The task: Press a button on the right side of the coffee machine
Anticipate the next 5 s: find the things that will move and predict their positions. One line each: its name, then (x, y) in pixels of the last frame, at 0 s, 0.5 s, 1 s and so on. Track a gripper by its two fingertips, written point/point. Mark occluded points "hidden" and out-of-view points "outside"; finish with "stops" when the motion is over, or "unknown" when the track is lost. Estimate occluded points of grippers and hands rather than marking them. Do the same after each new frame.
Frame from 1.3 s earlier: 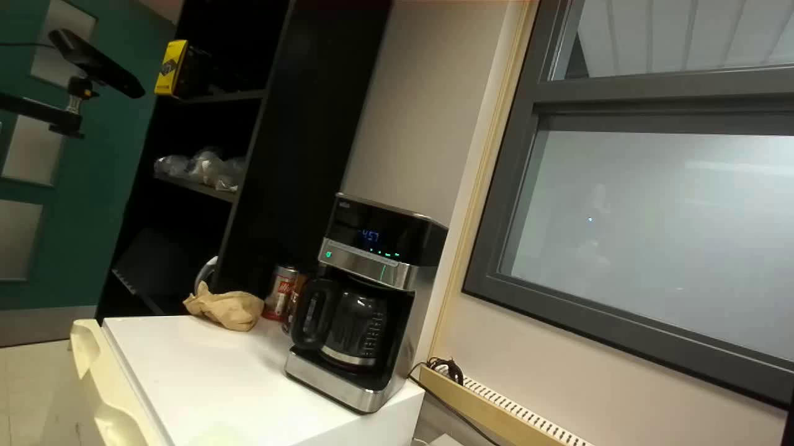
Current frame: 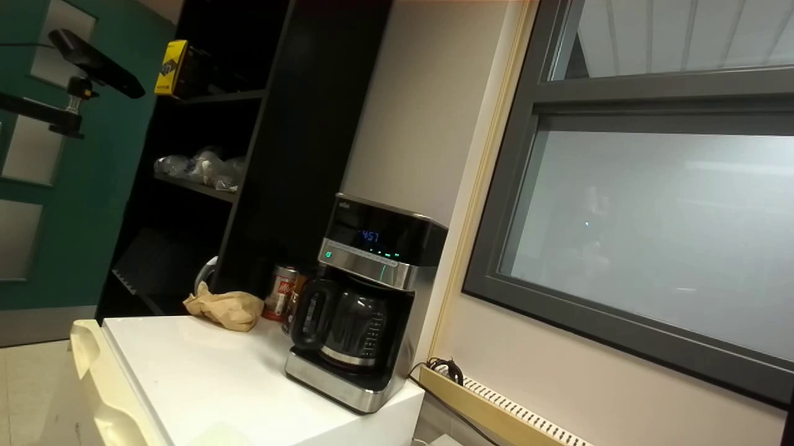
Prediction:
gripper: outside outside (361, 117)/(265, 142) (370, 205)/(344, 214) (371, 243)/(370, 243) (377, 248)/(377, 248) (382, 251)/(382, 251) (382, 260)/(381, 261) (384, 263)/(383, 264) stops

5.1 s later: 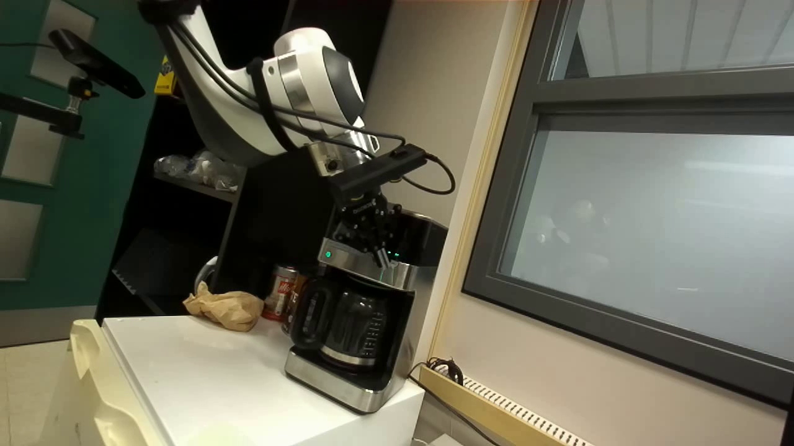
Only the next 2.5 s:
gripper: (385, 266)/(384, 267) (385, 266)/(384, 266) (375, 261)/(374, 261) (361, 256)/(360, 256) (355, 244)/(354, 245) (335, 231)/(334, 232)

